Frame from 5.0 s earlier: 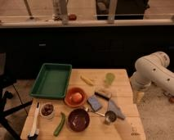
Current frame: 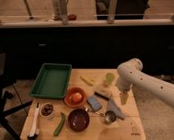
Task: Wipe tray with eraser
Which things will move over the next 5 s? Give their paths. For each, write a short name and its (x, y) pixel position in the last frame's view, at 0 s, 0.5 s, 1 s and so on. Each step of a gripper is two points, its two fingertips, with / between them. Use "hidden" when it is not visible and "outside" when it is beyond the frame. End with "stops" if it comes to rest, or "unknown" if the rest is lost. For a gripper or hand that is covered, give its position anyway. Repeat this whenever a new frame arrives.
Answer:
robot's right gripper: (123, 103)/(116, 87) (119, 104)/(113, 88) (116, 105)/(110, 90) (114, 106)/(108, 91) (113, 103)/(109, 88) (111, 102)/(111, 87) (110, 102)/(111, 87) (108, 102)/(110, 88) (107, 102)/(109, 88) (104, 102)/(106, 88) (105, 99)/(106, 91)

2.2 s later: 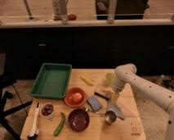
robot's right gripper: (113, 102)/(110, 87) (111, 102)/(111, 87) (110, 102)/(111, 88) (108, 102)/(110, 88) (106, 102)/(108, 88) (104, 102)/(106, 89) (105, 98)/(105, 93) (105, 96)/(105, 95) stops

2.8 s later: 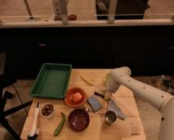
wooden eraser with black felt: (103, 95) (103, 94) (103, 94) (104, 94) (104, 93) (104, 93) (104, 93) (105, 92) stops
robot's right gripper: (105, 99)/(106, 91) (105, 96)/(105, 95) (105, 96)/(105, 95) (105, 96)/(105, 95) (105, 96)/(105, 95) (105, 96)/(105, 95) (105, 97)/(105, 96) (107, 98)/(107, 97) (108, 98)/(108, 97) (109, 96)/(109, 95) (109, 94)/(109, 93)

